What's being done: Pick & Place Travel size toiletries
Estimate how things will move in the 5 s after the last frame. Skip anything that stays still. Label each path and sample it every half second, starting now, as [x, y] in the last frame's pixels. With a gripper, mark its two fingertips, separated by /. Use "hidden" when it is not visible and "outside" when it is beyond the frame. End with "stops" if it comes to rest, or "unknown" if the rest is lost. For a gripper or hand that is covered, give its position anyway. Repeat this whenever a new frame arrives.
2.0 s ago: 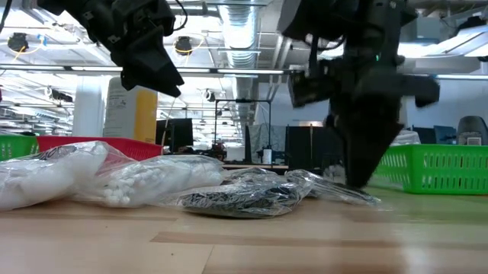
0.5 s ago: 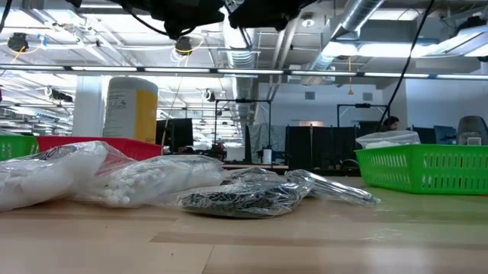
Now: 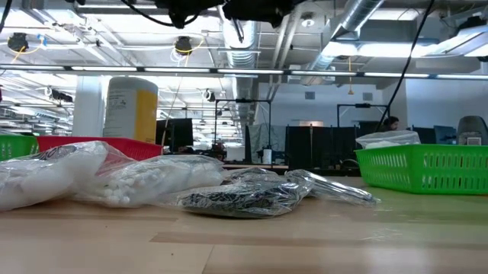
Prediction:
small packaged metal grooming tool: [237, 28] [238, 28] [233, 27] [229, 26] [194, 55] [138, 104] [114, 133] hidden hidden hidden hidden
robot's left gripper: outside outside outside [235, 11]/[236, 9] [194, 52]/[195, 50] [156, 97]/[157, 95] [135, 128]/[137, 126] [125, 139]/[128, 137] [139, 131]/[144, 126] [167, 108]/[170, 101] [169, 106]/[173, 98]
robot's right gripper: [223, 13]/[224, 15] [224, 15]/[224, 17] [224, 14]/[224, 17] [228, 27]/[229, 31] [251, 65]/[251, 68] [253, 90]/[253, 92] [249, 102]/[249, 103] [250, 103]/[250, 104] [263, 113]/[263, 114] [258, 143]/[257, 141] [257, 151]/[255, 149]

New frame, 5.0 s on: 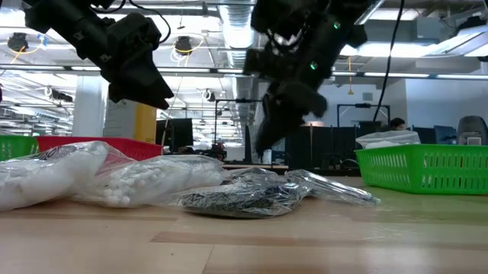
round mirror in clear wrapper: [251, 178] [251, 178] [251, 178] [250, 179] [247, 175] [234, 136] [227, 93] [220, 78] [216, 73] [215, 73] [201, 83]
robot's left gripper: [169, 106]/[173, 98] [171, 104]/[175, 95] [171, 103]/[175, 95] [172, 103]/[176, 94] [173, 102]/[176, 93] [174, 100]/[177, 92] [191, 75]/[191, 70] [199, 67]/[197, 66] [207, 69]/[207, 70] [207, 70]/[207, 70] [199, 77]/[199, 77]
robot's right gripper: [257, 151]/[255, 149] [255, 169]/[254, 166] [256, 175]/[256, 172] [258, 184]/[258, 181] [260, 181]/[260, 180] [244, 116]/[244, 116] [241, 68]/[241, 68] [233, 60]/[233, 60] [230, 52]/[230, 52] [230, 52]/[230, 52] [235, 60]/[235, 60]

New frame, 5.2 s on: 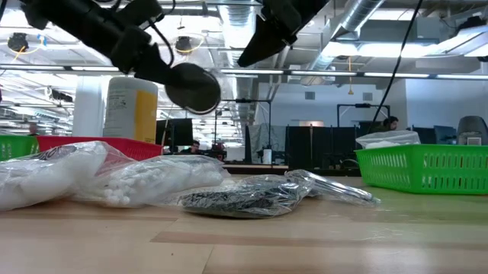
round mirror in clear wrapper: [193, 89] [157, 98] [122, 99] [85, 100] [53, 103] [35, 106] hidden hidden hidden hidden hidden
robot's left gripper: [186, 85]/[186, 85] [152, 92]/[152, 92] [122, 90]/[123, 89] [85, 92]/[86, 91] [51, 92]/[53, 91] [35, 97]/[36, 96] [30, 106]/[35, 103] [30, 107]/[41, 102] [82, 95]/[87, 85] [130, 69]/[132, 57] [132, 68]/[133, 57]
robot's right gripper: [238, 65]/[239, 66] [243, 70]/[243, 70] [245, 83]/[245, 83] [245, 88]/[245, 88] [245, 87]/[245, 88] [245, 87]/[245, 87] [245, 87]/[245, 87] [245, 87]/[245, 87] [250, 89]/[250, 90] [278, 107]/[277, 109] [309, 101]/[307, 105]

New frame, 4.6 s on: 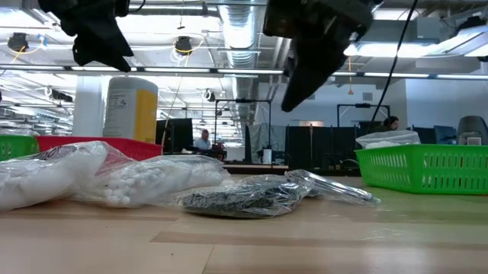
packaged metal nail clippers: [333, 188] [333, 188] [333, 188] [330, 187] [284, 183] [276, 183] [274, 183] [273, 183] [270, 181] [275, 175] [281, 169]
robot's right gripper: [285, 109]/[283, 111] [316, 98]/[314, 102] [347, 156]/[343, 159] [336, 166]/[333, 170] [330, 199]/[328, 198] [305, 192]/[309, 192] [286, 186]/[293, 187] [281, 201]/[288, 200] [284, 205]/[289, 204] [295, 209]/[296, 208] [302, 183]/[303, 183]

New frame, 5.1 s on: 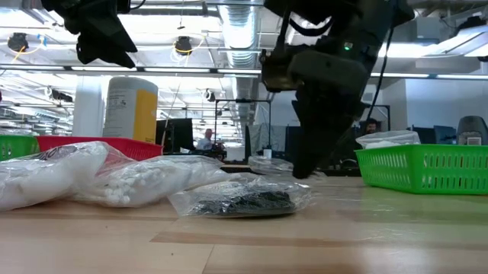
packaged metal nail clippers: [282, 168] [255, 139] [234, 112] [218, 87] [218, 69] [223, 42] [223, 22] [222, 9] [222, 5] stops
robot's left gripper: [135, 65]/[136, 53] [136, 64]/[137, 52] [136, 64]/[138, 51] [136, 64]/[138, 51] [138, 63]/[140, 51] [149, 52]/[149, 40] [167, 30]/[166, 17] [193, 13]/[193, 2] [207, 0]/outside outside outside
robot's right gripper: [299, 179]/[300, 179] [270, 151]/[271, 151] [245, 122]/[246, 122] [227, 94]/[227, 95] [229, 76]/[229, 77] [230, 51]/[231, 53] [231, 32]/[231, 34] [228, 14]/[229, 16] [224, 8]/[224, 10] stops

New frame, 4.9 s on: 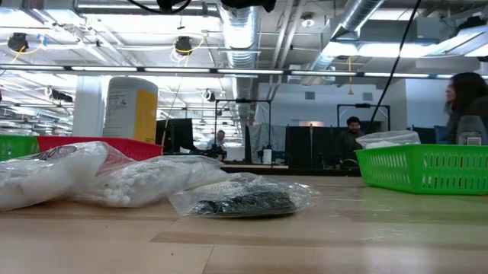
packaged metal nail clippers: [220, 3] [211, 13] [202, 24] [190, 39] [166, 70] [141, 91] [123, 102] [114, 112] [106, 122] hidden hidden
robot's left gripper: outside outside [213, 0]/outside [185, 27]/[185, 24] [163, 60]/[163, 58] [141, 80]/[141, 78] [122, 91]/[122, 88] [109, 110]/[109, 107] [111, 114]/[111, 111] [113, 114]/[113, 110] [116, 114]/[117, 109]
robot's right gripper: [223, 6]/[223, 9] [223, 8]/[224, 11] [225, 12]/[226, 15] [233, 21]/[233, 24] stops

